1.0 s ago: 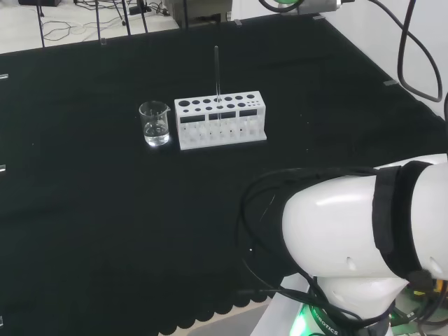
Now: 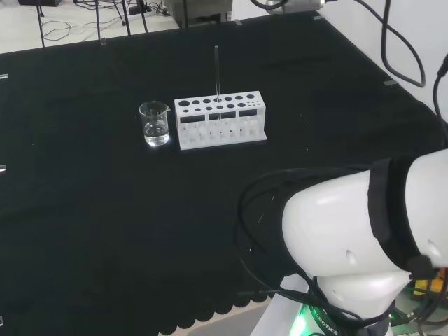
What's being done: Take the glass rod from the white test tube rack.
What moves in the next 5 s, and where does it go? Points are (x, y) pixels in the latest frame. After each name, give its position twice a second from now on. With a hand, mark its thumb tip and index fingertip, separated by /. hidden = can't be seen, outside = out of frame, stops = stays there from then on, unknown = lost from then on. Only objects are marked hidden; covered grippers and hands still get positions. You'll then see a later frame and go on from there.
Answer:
white robot hand: outside outside outside (199, 10)/(205, 0) (201, 21)/(207, 4) (202, 33)/(209, 9) (203, 43)/(210, 14) (203, 48)/(209, 19) (205, 51)/(209, 25) (208, 54)/(210, 31) (210, 56)/(210, 37)

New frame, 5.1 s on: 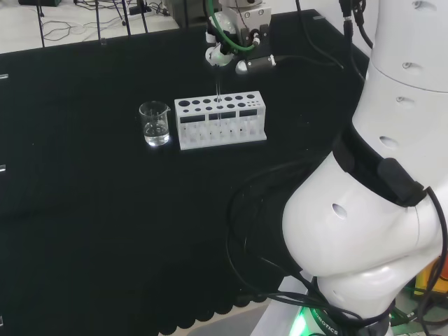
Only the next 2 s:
clear glass rod: (218, 92) (217, 92) (216, 92) (218, 90) (217, 75)
white robot hand: (211, 57)/(210, 39) (211, 61)/(209, 46) (208, 63)/(206, 54) (211, 64)/(208, 54) (209, 49)/(206, 39)

